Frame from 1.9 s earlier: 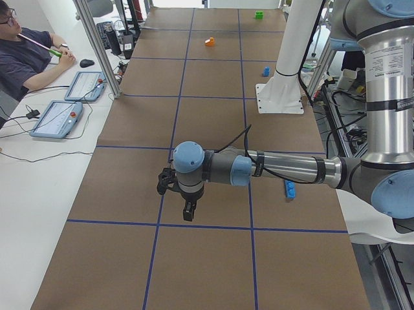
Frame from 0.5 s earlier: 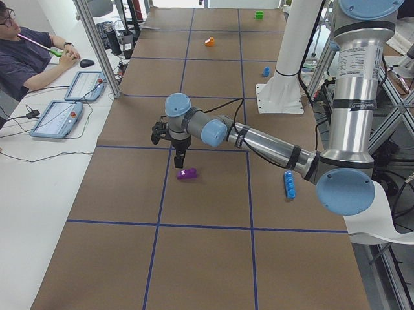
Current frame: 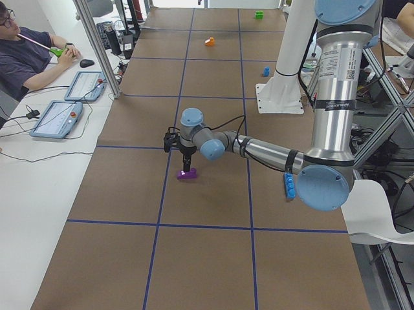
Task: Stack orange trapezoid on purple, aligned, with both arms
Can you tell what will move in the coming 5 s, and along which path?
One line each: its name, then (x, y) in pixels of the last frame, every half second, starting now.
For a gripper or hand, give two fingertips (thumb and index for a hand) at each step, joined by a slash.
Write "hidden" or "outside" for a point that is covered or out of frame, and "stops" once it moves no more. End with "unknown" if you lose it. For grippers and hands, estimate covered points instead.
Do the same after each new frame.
purple trapezoid block: (187, 174) (187, 172) (186, 170) (185, 160) (180, 124) (183, 100) (187, 94) stops
robot's left gripper: (185, 170)/(186, 155) (188, 179)/(189, 164) (190, 178)/(190, 169) (189, 166)/(190, 160) (182, 127)/(184, 122) (185, 102)/(187, 98) (189, 96)/(191, 93) (191, 95)/(193, 92) (190, 96)/(194, 91) (178, 91)/(184, 82) (171, 80)/(177, 70)
robot's right gripper: (200, 6)/(201, 3) (199, 6)/(201, 2) (199, 6)/(200, 2) (198, 6)/(199, 2) (198, 6)/(199, 3) (198, 7)/(200, 4) (198, 9)/(200, 5) (198, 9)/(200, 5) (198, 9)/(199, 5) (197, 14)/(199, 9) (205, 30)/(206, 24)

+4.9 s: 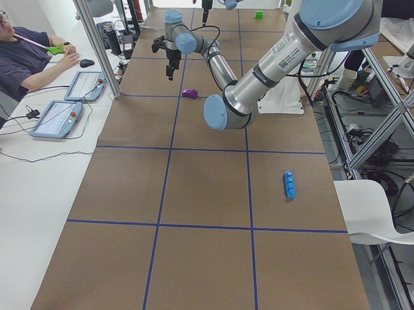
hand on the left: (68, 52)/(74, 51) (63, 46)/(70, 46) (14, 30)/(19, 26) (3, 28)/(6, 22) (2, 29)/(4, 23) (2, 30)/(1, 23) (2, 31)/(1, 24) (2, 31)/(1, 24) (3, 32)/(1, 24) (4, 31)/(2, 23) (5, 29)/(3, 21)
robot's left gripper: (171, 80)/(177, 70) (168, 84)/(175, 74) (168, 86)/(175, 76) (168, 88)/(175, 78) (168, 89)/(175, 79) (169, 91)/(176, 80) (164, 103)/(173, 93) (151, 139)/(164, 128) (150, 160)/(163, 148) (149, 164)/(163, 152) (149, 166)/(162, 153)
robot's right gripper: (204, 27)/(205, 22) (209, 40)/(210, 34) (209, 44)/(211, 38) (210, 46)/(212, 40) (211, 47)/(212, 44) (209, 45)/(210, 43) (198, 49)/(199, 48) (197, 68)/(198, 66) (196, 85)/(198, 82) (195, 88)/(198, 85) (192, 90)/(195, 87)

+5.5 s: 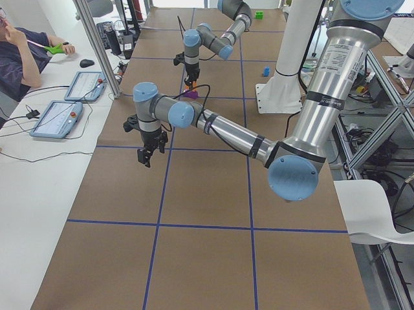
hand on the left: (6, 28)/(4, 20) (4, 29)/(2, 21) (14, 33)/(15, 26) (32, 38)/(37, 33) (50, 43)/(58, 40) (59, 45)/(68, 43) (61, 46)/(69, 44) (63, 47)/(70, 44) stops
robot's left gripper: (149, 166)/(162, 153) (148, 166)/(162, 153) (149, 167)/(162, 154) (149, 167)/(162, 154) (149, 167)/(162, 154) (148, 167)/(162, 154) (147, 166)/(161, 154) (143, 178)/(157, 163) (151, 200)/(162, 180) (161, 218)/(170, 196) (164, 224)/(173, 202)
robot's right gripper: (191, 91)/(194, 88) (191, 91)/(194, 88) (192, 92)/(194, 89) (191, 92)/(194, 89) (191, 94)/(193, 91) (190, 94)/(193, 91) (184, 86)/(191, 79) (183, 52)/(189, 46) (184, 25)/(186, 18) (195, 9)/(196, 3) (201, 7)/(202, 2)

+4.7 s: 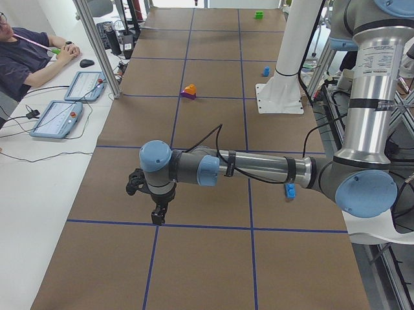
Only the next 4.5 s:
hand on the left: (65, 47)/(72, 45) (65, 47)/(72, 45) (65, 48)/(73, 45) (66, 48)/(74, 46) (66, 48)/(74, 46) (66, 48)/(74, 46) (66, 47)/(74, 45) (64, 45)/(71, 44) (57, 43)/(66, 41) (51, 40)/(60, 39)
robot's left gripper: (162, 221)/(171, 199) (165, 225)/(173, 203) (174, 232)/(181, 209) (177, 234)/(184, 210) stops
robot's right gripper: (197, 7)/(198, 1) (202, 8)/(203, 2) (205, 9)/(206, 4) (205, 9)/(206, 4) (206, 9)/(208, 4) (207, 9)/(208, 4) stops

